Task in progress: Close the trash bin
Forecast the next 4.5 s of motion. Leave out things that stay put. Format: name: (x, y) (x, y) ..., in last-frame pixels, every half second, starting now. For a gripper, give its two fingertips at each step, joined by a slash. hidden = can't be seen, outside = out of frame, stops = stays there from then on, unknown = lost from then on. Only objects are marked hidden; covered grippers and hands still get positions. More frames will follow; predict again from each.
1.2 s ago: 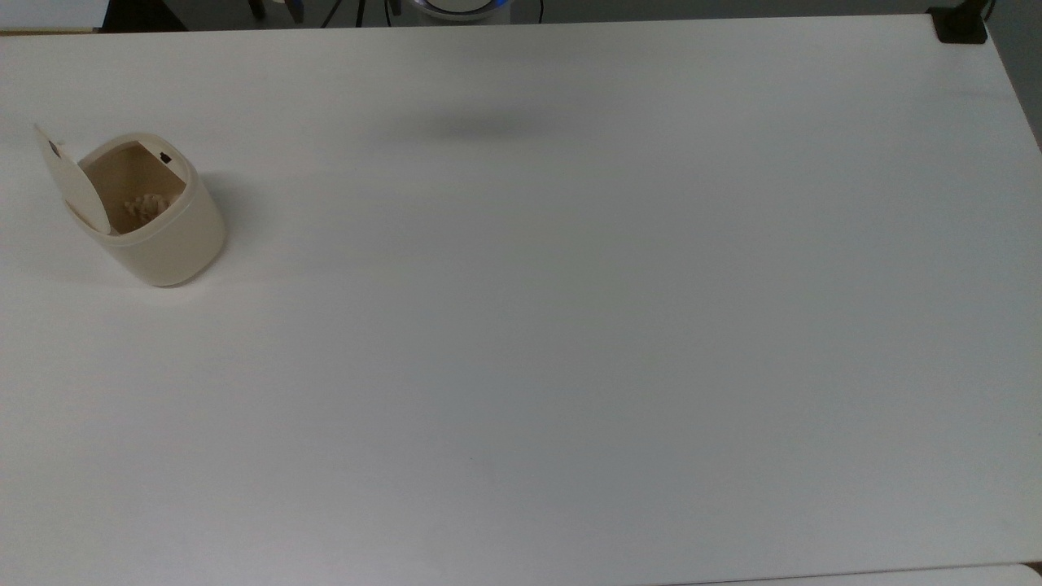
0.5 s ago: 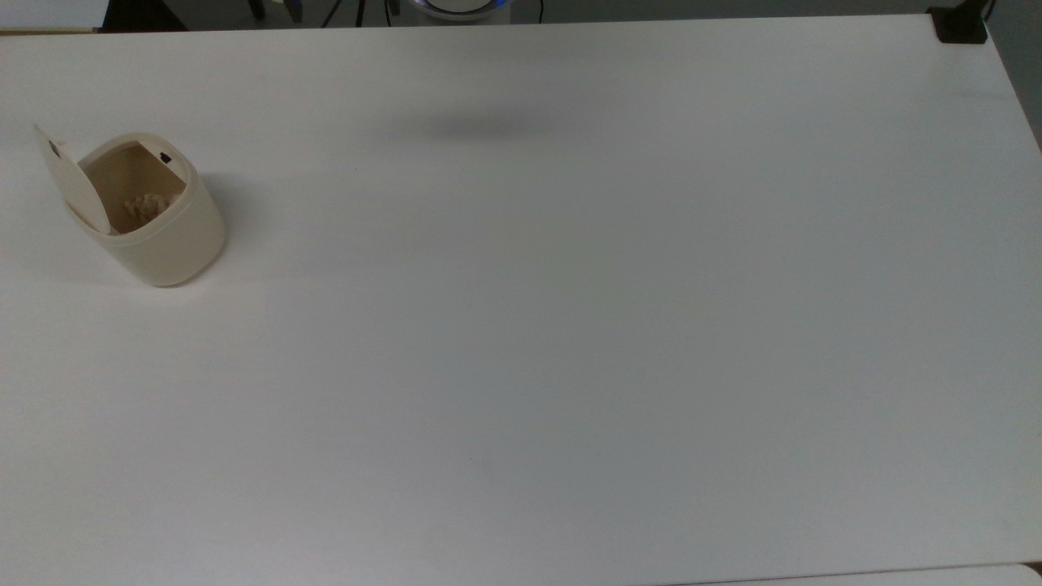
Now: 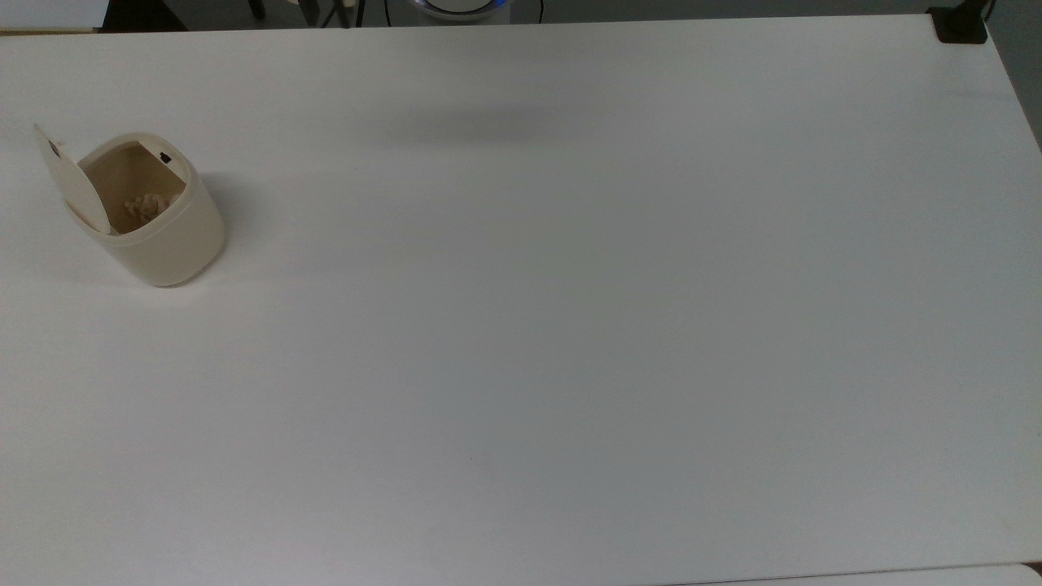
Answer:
cream trash bin lid: (73, 181) (73, 181) (73, 181) (76, 181) (95, 183) (115, 187) (123, 191) stops
gripper: (310, 26)/(344, 28) (183, 79)/(183, 79) (41, 132)/(41, 133) (38, 176)/(39, 177) (80, 165)/(81, 166) (129, 168)/(130, 168) (129, 178)/(130, 179) (152, 141)/(162, 145) (294, 84)/(373, 89) (334, 67)/(423, 66)

